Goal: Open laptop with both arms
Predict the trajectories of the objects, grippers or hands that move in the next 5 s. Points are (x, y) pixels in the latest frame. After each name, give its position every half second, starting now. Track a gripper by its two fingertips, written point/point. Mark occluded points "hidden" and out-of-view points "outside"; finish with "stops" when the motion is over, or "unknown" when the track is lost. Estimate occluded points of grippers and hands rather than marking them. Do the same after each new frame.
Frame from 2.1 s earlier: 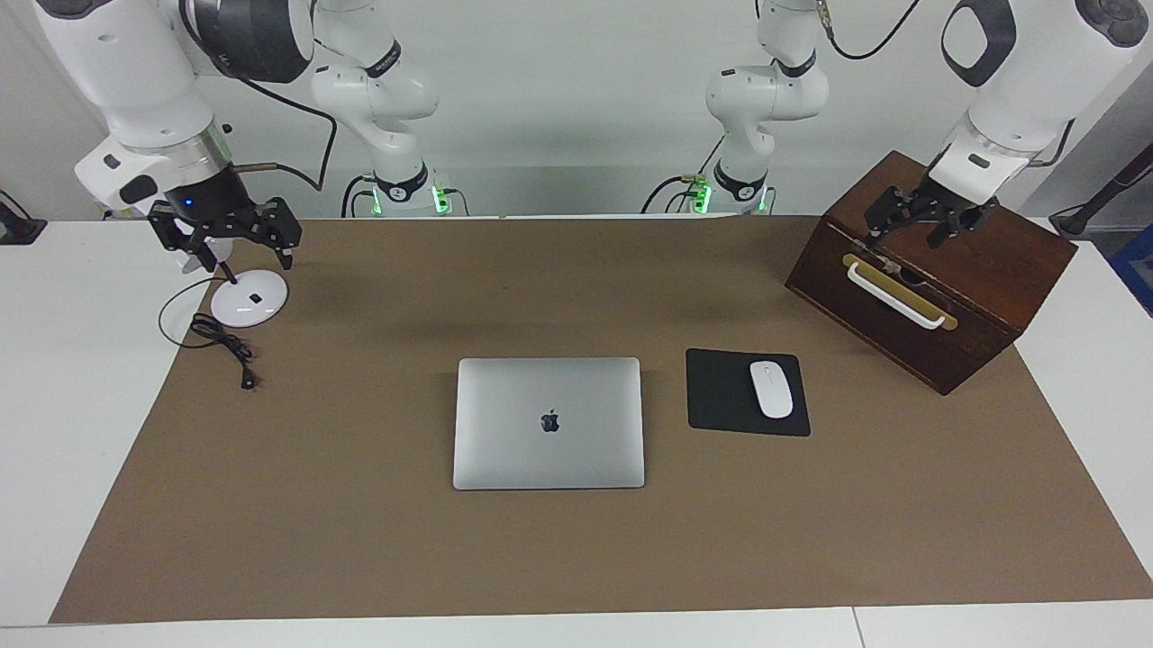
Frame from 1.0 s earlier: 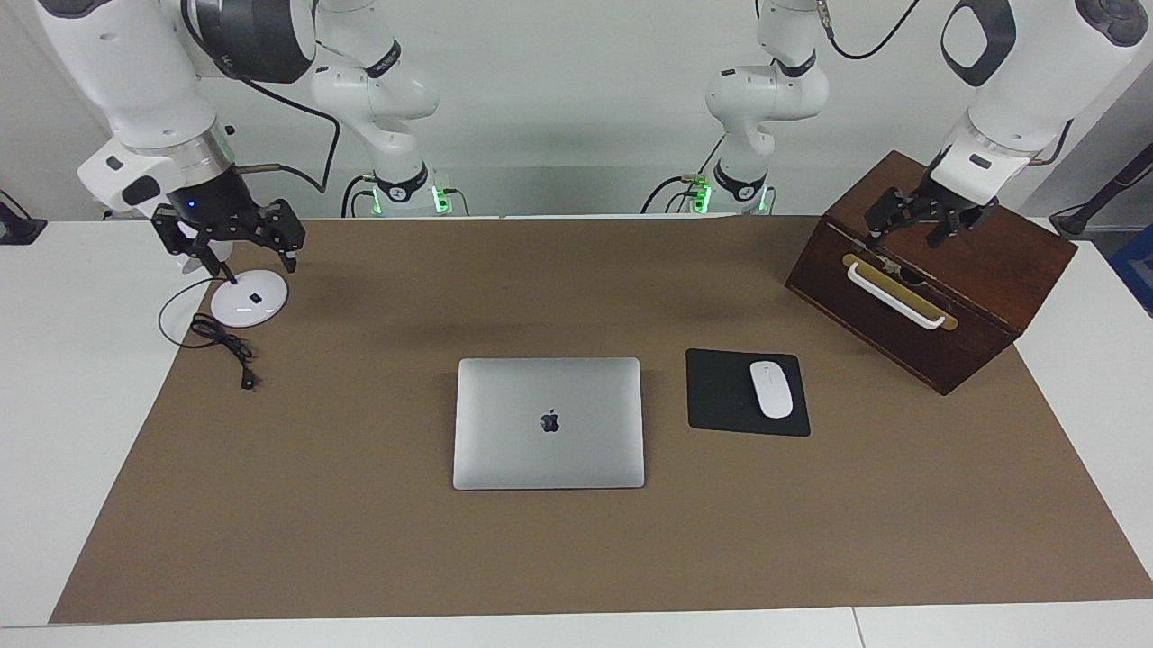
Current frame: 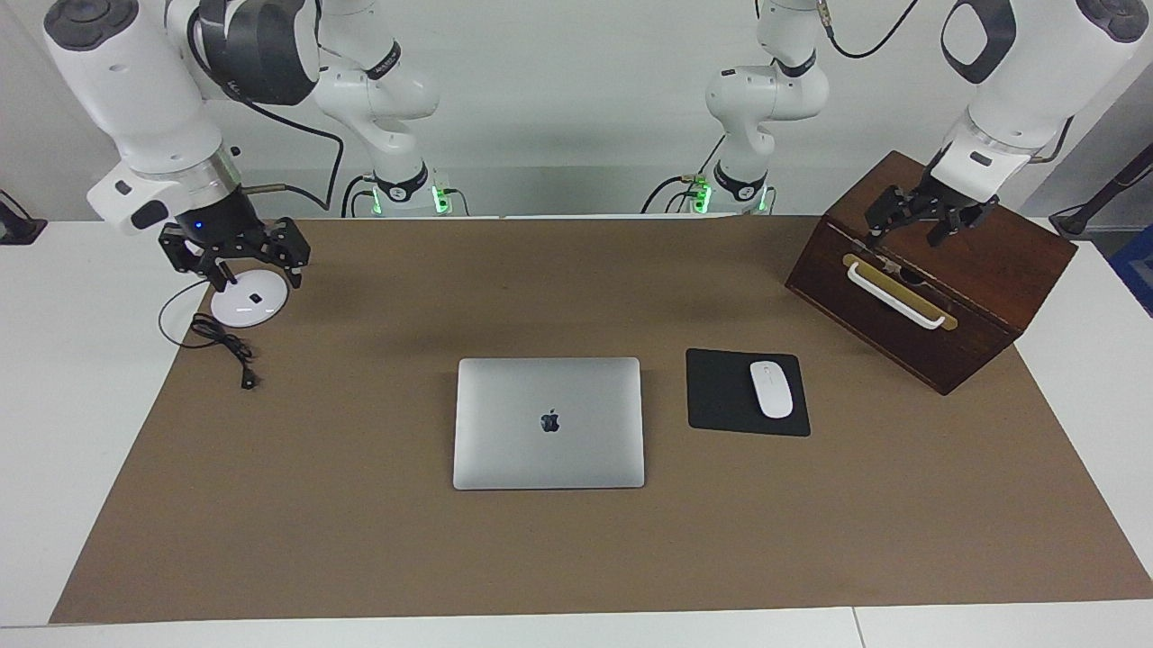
robot's left gripper: (874, 242)/(930, 240) (867, 258)/(897, 257) (872, 260)/(873, 260) (830, 283)/(830, 283) (757, 307)/(758, 307) (703, 313)/(703, 313) (665, 333)/(666, 333) (652, 342)/(652, 343) (637, 358)/(638, 358) (631, 368)/(631, 369) (628, 377)/(629, 377)
robot's right gripper: (225, 287)/(294, 283) (220, 296)/(291, 292) (279, 327)/(346, 329) (381, 345)/(441, 348) (426, 368)/(476, 370) (478, 393)/(516, 386) (549, 369)/(581, 356) (573, 363)/(599, 351) (571, 363)/(597, 356) (594, 347)/(619, 342) (588, 344)/(613, 342)

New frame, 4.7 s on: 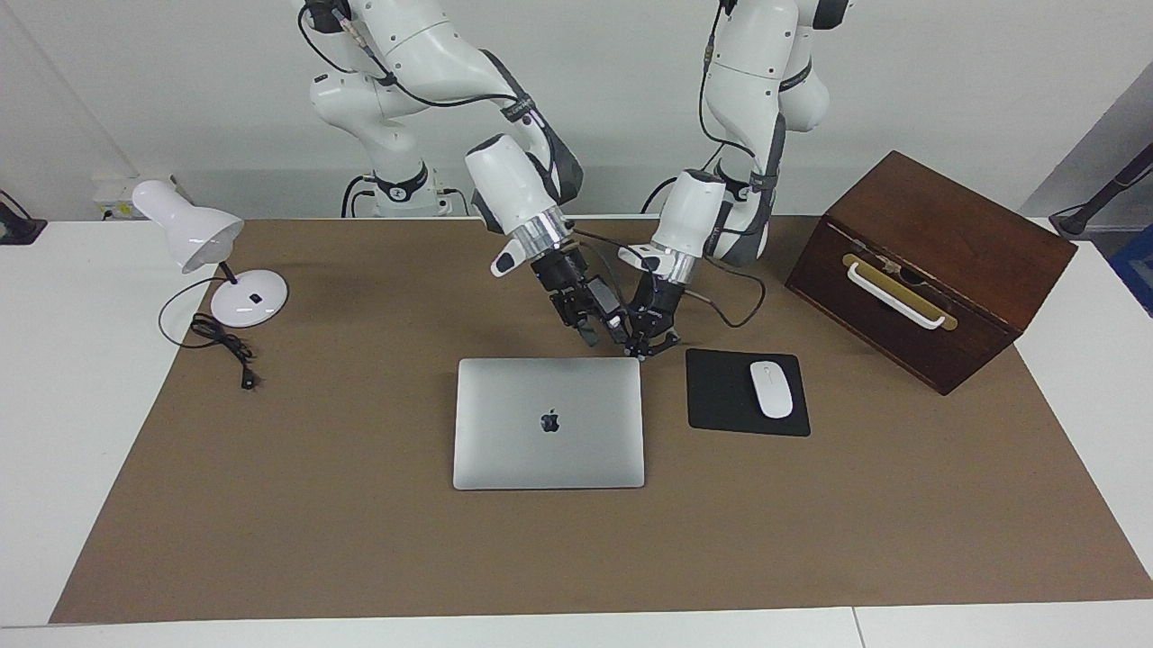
robot's right gripper: (595, 345)/(620, 341) (581, 340)/(607, 340) (567, 335)/(592, 336) (554, 340)/(580, 341) (541, 350)/(566, 350) (534, 357)/(559, 358) (533, 364)/(558, 365) (530, 371)/(558, 375) (525, 371)/(556, 383) (503, 379)/(536, 391) (480, 399)/(516, 412)

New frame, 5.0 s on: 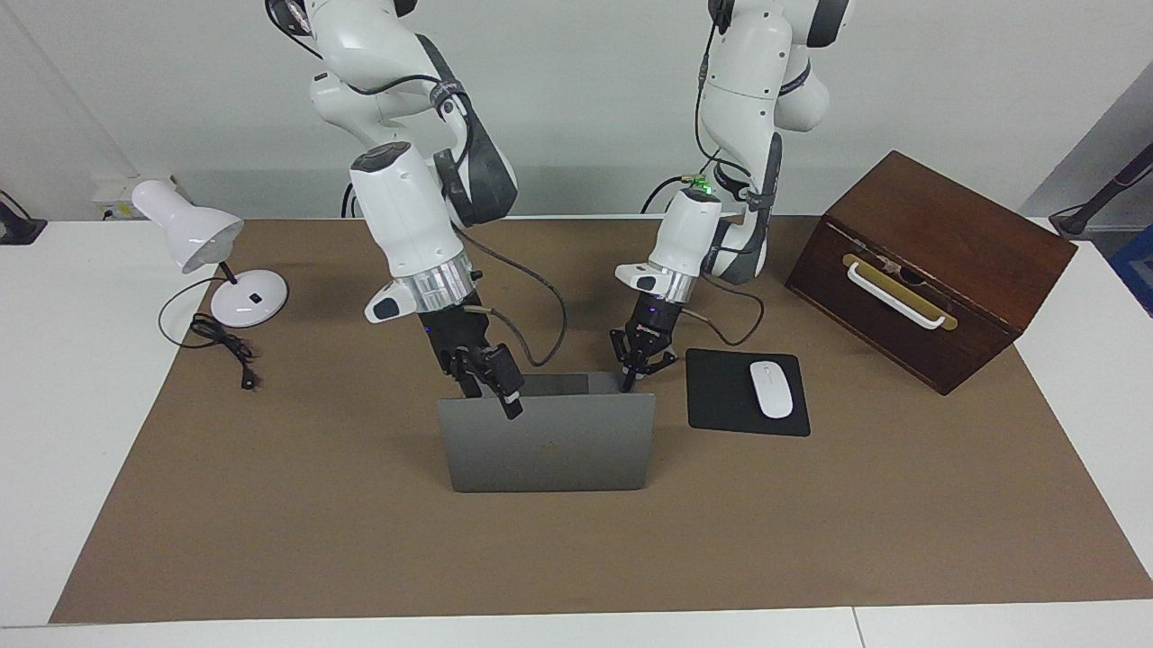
robot's left gripper: (628, 391)/(628, 391) (628, 391)/(628, 391) (628, 391)/(628, 391) (628, 391)/(628, 391) (636, 399)/(636, 399) (644, 401)/(644, 401) (670, 366)/(671, 366) (697, 338)/(706, 340) (742, 310)/(798, 314) (824, 268)/(884, 267) (881, 257)/(940, 251)
robot's right gripper: (477, 400)/(514, 414) (471, 418)/(511, 434) (463, 446)/(504, 463) (464, 431)/(506, 449) (420, 355)/(468, 372) (285, 298)/(351, 297) (172, 264)/(253, 260) (196, 280)/(270, 278) (224, 279)/(294, 278) stops

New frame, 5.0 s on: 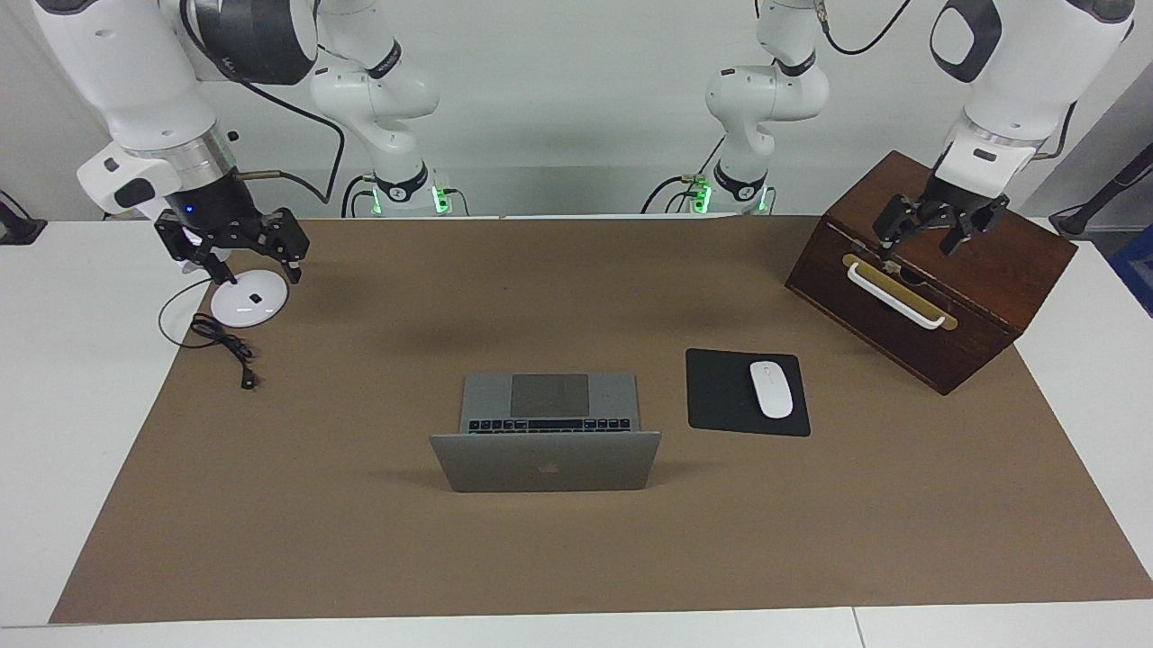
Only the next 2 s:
robot's left gripper: (886, 255)/(944, 250) (910, 223)/(970, 218) (891, 221)/(951, 219) stops

